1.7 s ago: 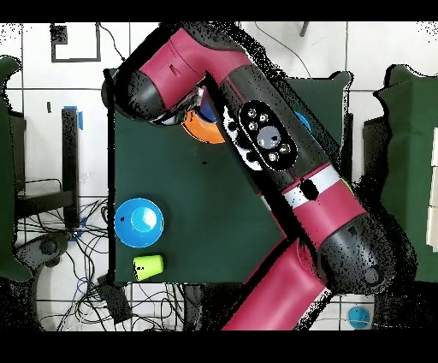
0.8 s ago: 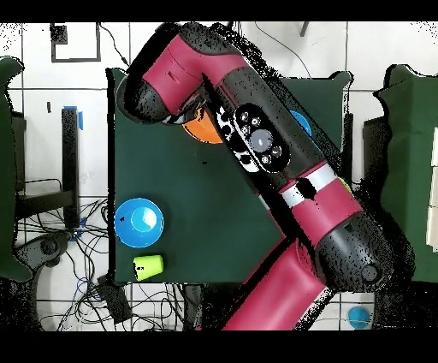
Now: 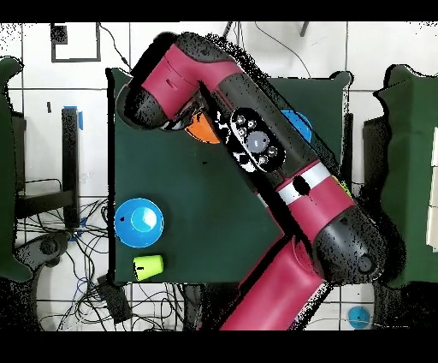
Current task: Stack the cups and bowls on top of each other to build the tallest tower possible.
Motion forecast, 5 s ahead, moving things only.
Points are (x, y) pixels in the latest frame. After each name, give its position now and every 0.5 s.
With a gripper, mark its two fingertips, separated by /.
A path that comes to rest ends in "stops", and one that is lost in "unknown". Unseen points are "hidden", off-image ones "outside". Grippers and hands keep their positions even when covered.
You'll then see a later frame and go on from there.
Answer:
gripper: (207, 93)/(207, 93) (205, 96)/(205, 96) (200, 97)/(200, 97) (196, 98)/(199, 98) (191, 97)/(204, 99) (190, 97)/(204, 99) (185, 116)/(199, 119) (211, 132)/(226, 136) (240, 145)/(254, 149) (266, 156)/(280, 161) (275, 167)/(288, 172)

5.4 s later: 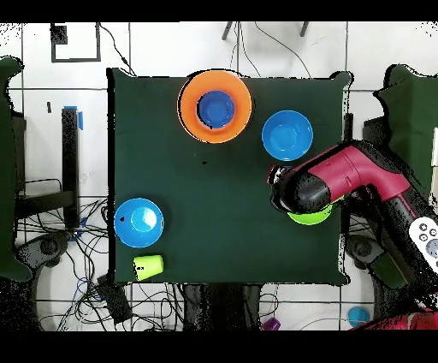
gripper: (279, 174)/(292, 179) (281, 176)/(294, 181) (283, 181)/(295, 186) (290, 189)/(302, 194) (295, 195)/(307, 201) (291, 192)/(302, 198) (289, 194)/(300, 199) stops

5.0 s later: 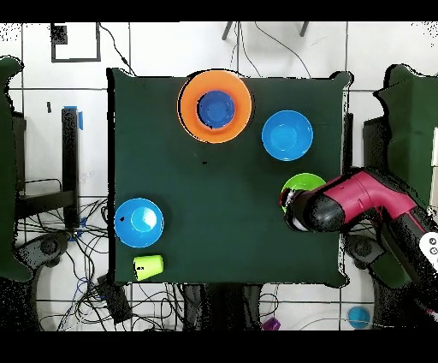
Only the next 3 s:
gripper: (288, 196)/(300, 201) (280, 194)/(292, 199) (280, 194)/(292, 198) (279, 194)/(292, 198) (275, 191)/(287, 196) (273, 188)/(285, 193) (273, 188)/(285, 193)

